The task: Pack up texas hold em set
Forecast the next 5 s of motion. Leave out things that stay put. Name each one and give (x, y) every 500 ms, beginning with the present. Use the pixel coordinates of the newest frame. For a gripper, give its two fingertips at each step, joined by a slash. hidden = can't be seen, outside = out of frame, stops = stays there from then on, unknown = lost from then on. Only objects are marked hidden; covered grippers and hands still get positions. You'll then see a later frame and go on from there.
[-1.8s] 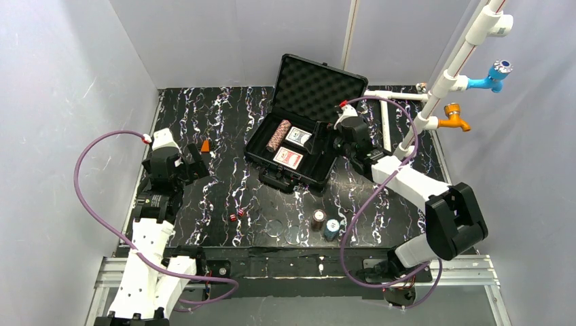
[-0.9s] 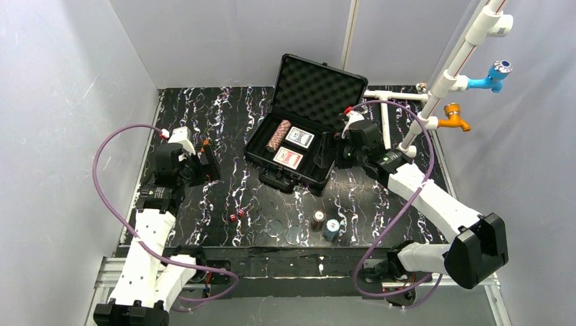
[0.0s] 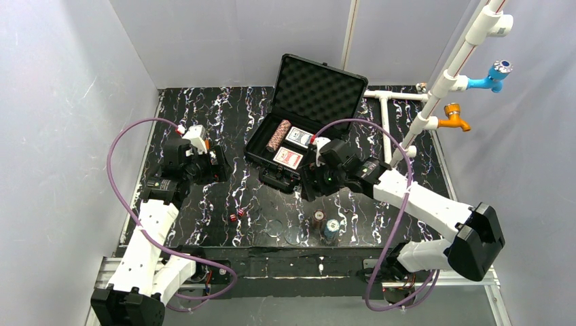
brown poker chip stack: (318, 221) (318, 221) (318, 221) (318, 221) (317, 221) (313, 219) (309, 214) (305, 209) (304, 208) (304, 208) hidden
right gripper: (307, 200)/(302, 170) (305, 214)/(296, 187) (310, 223)/(297, 195) (313, 224)/(300, 200) (312, 221)/(299, 200) (308, 218)/(294, 195) (303, 216)/(290, 191) (298, 214)/(285, 187) (304, 215)/(293, 189) (311, 222)/(299, 195) (306, 220)/(294, 196)

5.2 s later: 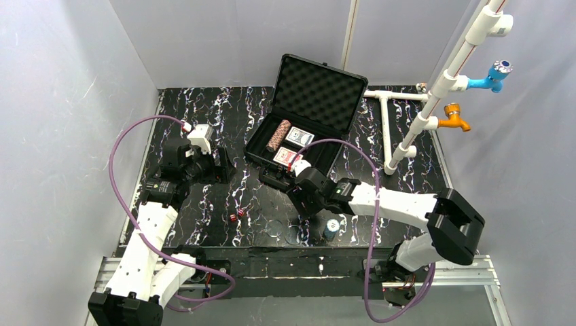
brown poker chip stack: hidden hidden (292, 195) (286, 195) (279, 195) (275, 192) (274, 190) (273, 190) stops
left gripper: (233, 179)/(225, 149) (236, 179)/(227, 150) (241, 180)/(232, 152) (254, 190)/(249, 165) (267, 200)/(266, 178) (275, 206)/(274, 182) stops
right gripper: (302, 217)/(291, 195) (298, 209)/(288, 189) (293, 202)/(285, 183) (288, 200)/(286, 182) (283, 198)/(286, 180) (279, 197)/(284, 177) (278, 197)/(283, 177) stops

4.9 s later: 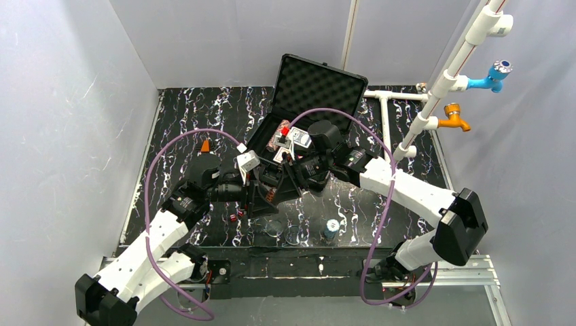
brown poker chip stack: (271, 194) (269, 193) (267, 192) (267, 172) (266, 150) (265, 130) (265, 126) (267, 125) (270, 129) (271, 127) hidden
left gripper: (277, 210)/(275, 185) (274, 207)/(271, 185) (271, 204)/(268, 185) (269, 181)/(269, 166) (267, 157)/(270, 145) (265, 135)/(271, 127) (264, 131)/(272, 123) (265, 130)/(273, 123) (266, 124)/(282, 124) (271, 134)/(281, 120) (274, 136)/(282, 115)
right gripper: (275, 202)/(280, 176) (286, 195)/(286, 167) (297, 188)/(291, 158) (308, 191)/(302, 161) (318, 194)/(314, 164) (328, 197)/(325, 168) (328, 199)/(325, 169) (328, 199)/(325, 169) stops

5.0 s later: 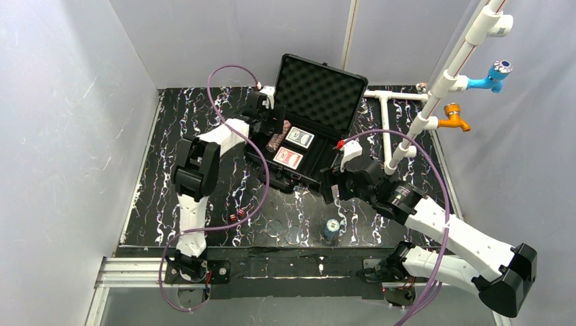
left gripper: (275, 134)/(283, 114) (275, 134)/(283, 114) (265, 143)/(270, 115) (245, 156)/(244, 123) (233, 176)/(232, 142) (231, 185)/(230, 150) stops
right gripper: (328, 204)/(324, 173) (328, 204)/(324, 173) (328, 203)/(325, 172) (335, 207)/(333, 175) (339, 207)/(340, 176) (339, 209)/(342, 177) (330, 211)/(331, 179) (327, 227)/(322, 194) (329, 234)/(321, 204) (330, 236)/(322, 215) (325, 226)/(319, 206)

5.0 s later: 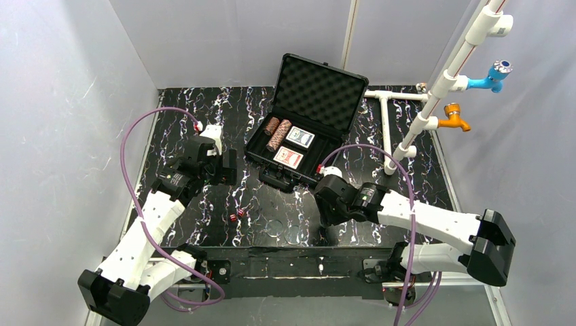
left gripper: (233, 185)/(232, 150) (243, 186)/(244, 155) (258, 187)/(260, 163) (271, 189)/(276, 170) (273, 195)/(277, 176) (276, 201)/(278, 181) (278, 205)/(278, 183) stops
right gripper: (325, 226)/(319, 206) (315, 215)/(311, 196) (302, 204)/(303, 186) (290, 194)/(296, 177) (286, 196)/(293, 178) (283, 197)/(290, 179) stops

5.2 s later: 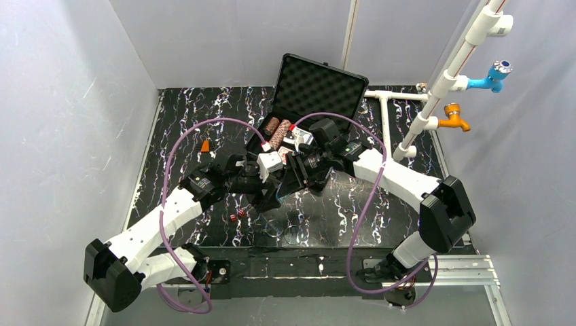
blue poker chip stack: (277, 193) (278, 192) (280, 193) (280, 191) (277, 188) (269, 176) (264, 168) hidden hidden hidden hidden
left gripper: (280, 205)/(278, 184) (279, 203)/(276, 185) (278, 203)/(277, 186) (277, 203)/(277, 184) (273, 200)/(275, 180) (264, 190)/(269, 170) (257, 175)/(263, 158) (255, 162)/(261, 147) (255, 151)/(263, 140) stops
right gripper: (280, 196)/(287, 177) (280, 195)/(287, 177) (277, 195)/(284, 172) (287, 185)/(292, 155) (312, 177)/(309, 143) (317, 180)/(314, 147) (320, 182)/(317, 149) (323, 185)/(319, 153) (325, 188)/(322, 156) stops

